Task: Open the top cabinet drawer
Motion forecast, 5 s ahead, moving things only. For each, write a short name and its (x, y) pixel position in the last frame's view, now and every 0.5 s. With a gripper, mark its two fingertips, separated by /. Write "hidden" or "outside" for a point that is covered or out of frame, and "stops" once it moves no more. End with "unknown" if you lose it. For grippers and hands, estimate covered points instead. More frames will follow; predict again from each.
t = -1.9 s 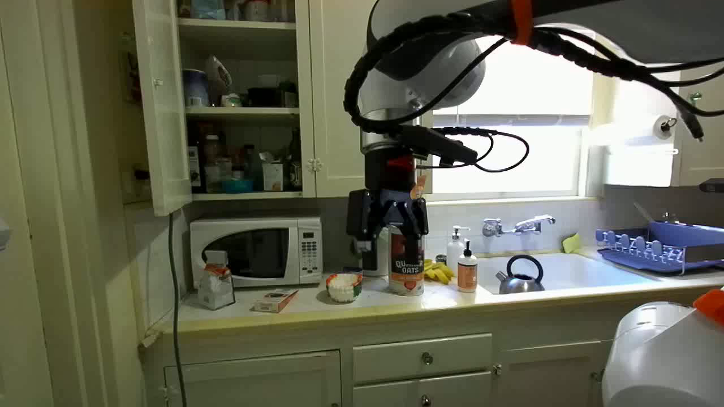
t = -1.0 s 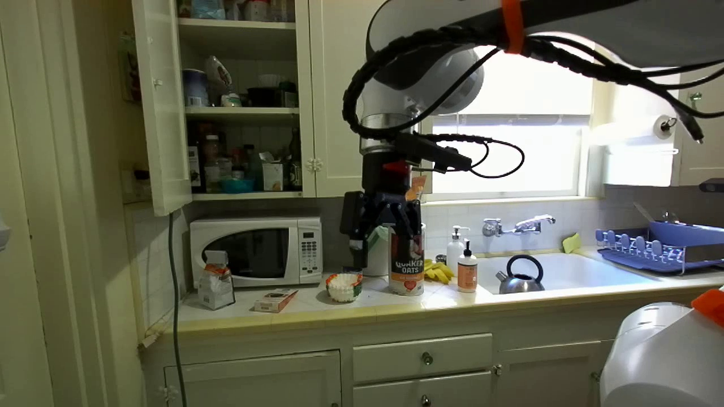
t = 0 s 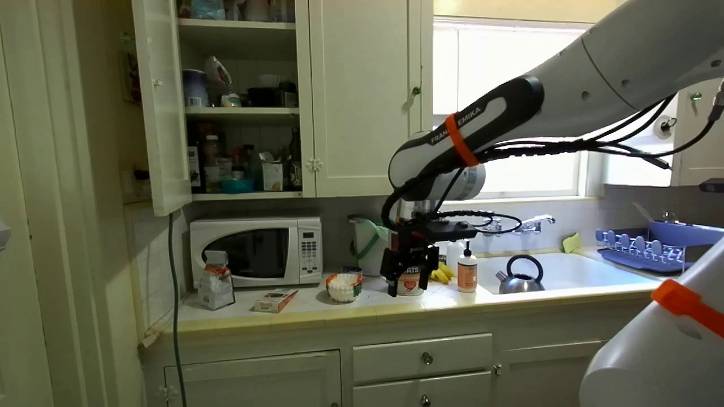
gripper: (422, 289)/(395, 296) (443, 294)/(416, 300) (439, 290)/(413, 297) (464, 313)/(436, 318) (480, 342)/(451, 348) (466, 357)/(437, 363) (467, 352)/(438, 357) (454, 362)/(425, 364) (436, 361)/(408, 362) (438, 357)/(412, 359) (432, 362)/(415, 364)

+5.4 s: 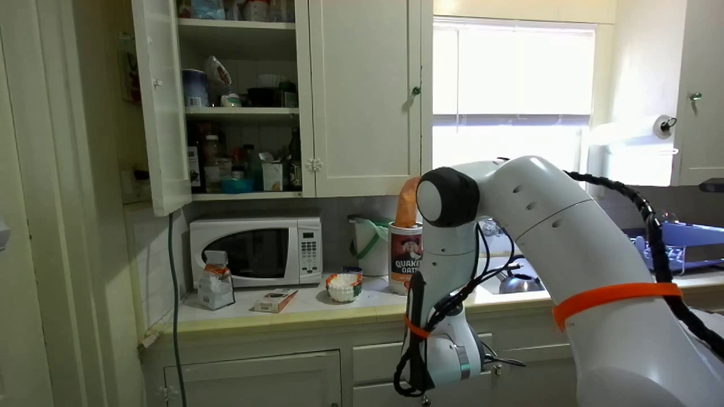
white wooden drawer with glass knob: (422, 357) (424, 361) (428, 364) (429, 366) stops
gripper: (431, 362)/(422, 364) (434, 364)/(424, 367) (437, 368)/(428, 372) (441, 374)/(432, 379) (444, 379)/(435, 384) (443, 379)/(434, 384) (444, 380)/(435, 386) (447, 386)/(439, 393) outside outside outside

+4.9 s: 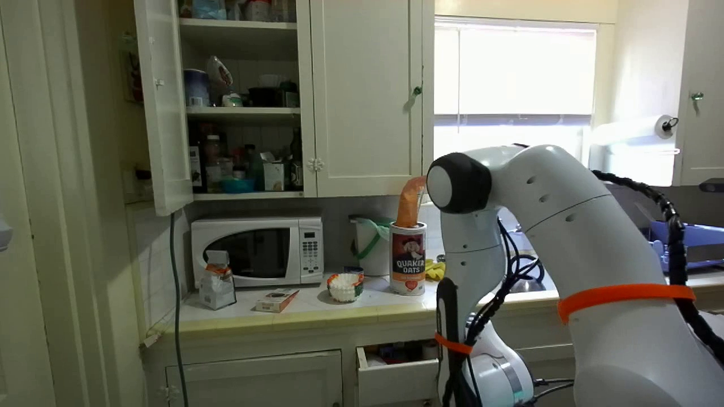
gripper: outside (447, 383)/(416, 387) (436, 327)/(422, 327) (439, 336)/(439, 336) (429, 345)/(429, 345) (435, 350)/(435, 350) (442, 362)/(442, 362) (442, 364)/(441, 364) (447, 376)/(447, 376) (457, 397)/(456, 397) (462, 406)/(462, 406)

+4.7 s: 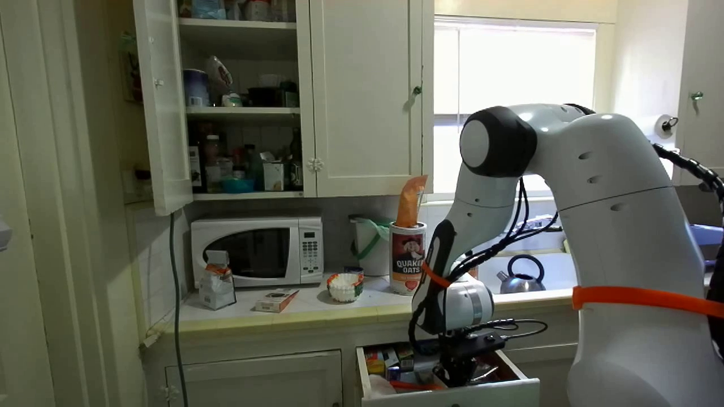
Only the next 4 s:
gripper: (459, 400)/(458, 400) outside outside outside (453, 406)/(453, 406) (438, 377)/(436, 377) (450, 331)/(434, 338) (471, 304)/(445, 317) (477, 285)/(451, 297)

